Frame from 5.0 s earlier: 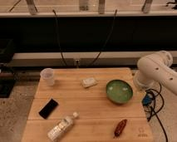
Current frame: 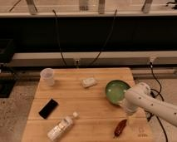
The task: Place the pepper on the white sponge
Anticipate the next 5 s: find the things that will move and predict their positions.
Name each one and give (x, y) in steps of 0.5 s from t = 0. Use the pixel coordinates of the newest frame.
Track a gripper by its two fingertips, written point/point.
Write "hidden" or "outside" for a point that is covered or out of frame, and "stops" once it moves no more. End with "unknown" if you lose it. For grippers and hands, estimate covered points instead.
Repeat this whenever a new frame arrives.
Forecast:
dark red pepper: (120, 128) (120, 128) (120, 128) (120, 128) (120, 127) (119, 126) (118, 124) (117, 122) (116, 121) (115, 119) (114, 117)
robot's right gripper: (129, 124)/(118, 106) (128, 119)/(117, 101) (130, 123)/(118, 104) (132, 129)/(118, 109) (130, 135)/(116, 115) (129, 138)/(115, 118) (126, 134)/(118, 124) (123, 129)/(122, 128) (122, 125)/(121, 124) (119, 119)/(118, 118) (116, 115)/(115, 114)

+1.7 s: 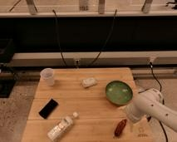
dark red pepper: (120, 128) (119, 127) (118, 125) (117, 123) (116, 122) (115, 120) (115, 118) (113, 116) (110, 114) (107, 111) (104, 108)
robot's right gripper: (131, 131)/(118, 111) (130, 137)/(116, 118) (129, 137)/(116, 120) (124, 131)/(120, 126) (122, 127)/(121, 126) (121, 123)/(120, 121) (118, 116)/(117, 115) (114, 112)/(113, 111) (110, 109)/(110, 108) (107, 105)/(107, 104) (103, 101)/(102, 100)

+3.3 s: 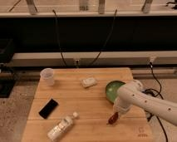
dark red pepper: (114, 117) (111, 115) (108, 112) (105, 109) (102, 107) (99, 104) (96, 101) (93, 99) (90, 96) (88, 94) (85, 91)
robot's right gripper: (116, 115)/(115, 114) (112, 110)/(111, 109) (108, 106)/(108, 105) (105, 103)/(104, 102) (100, 98)/(99, 97) (96, 95)/(95, 94) (93, 92)/(93, 92) (92, 91)/(91, 90) (90, 90)/(90, 89) (88, 89)/(88, 88) (87, 89)/(86, 88)

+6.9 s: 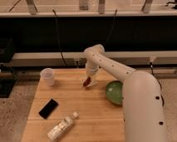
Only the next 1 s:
robot's right gripper: (90, 80)/(89, 79) (90, 79)/(89, 78) (90, 82)/(85, 77)

